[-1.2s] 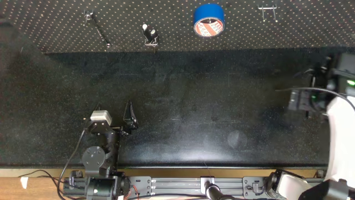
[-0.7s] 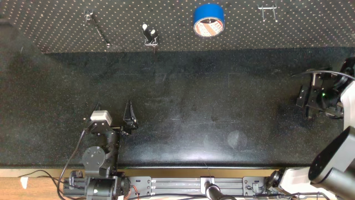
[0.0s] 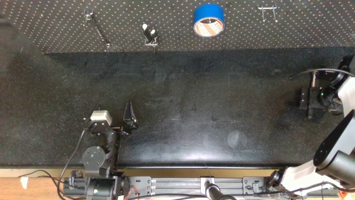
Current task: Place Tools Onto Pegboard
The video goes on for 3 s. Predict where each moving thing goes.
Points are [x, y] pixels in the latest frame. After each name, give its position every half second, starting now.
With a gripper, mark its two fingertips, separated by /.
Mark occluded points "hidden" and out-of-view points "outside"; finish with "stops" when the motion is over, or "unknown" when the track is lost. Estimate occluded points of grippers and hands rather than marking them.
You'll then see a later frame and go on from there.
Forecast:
small claw hammer with black grip: [313, 90] [319, 65] [304, 49] [283, 35] [266, 23] stops
robot's right gripper: [302, 102]/[328, 106] [312, 86]/[313, 87] [277, 57]/[278, 57] [268, 47]/[269, 47] [253, 46]/[281, 41] [253, 96]/[282, 92] [254, 100]/[284, 95]

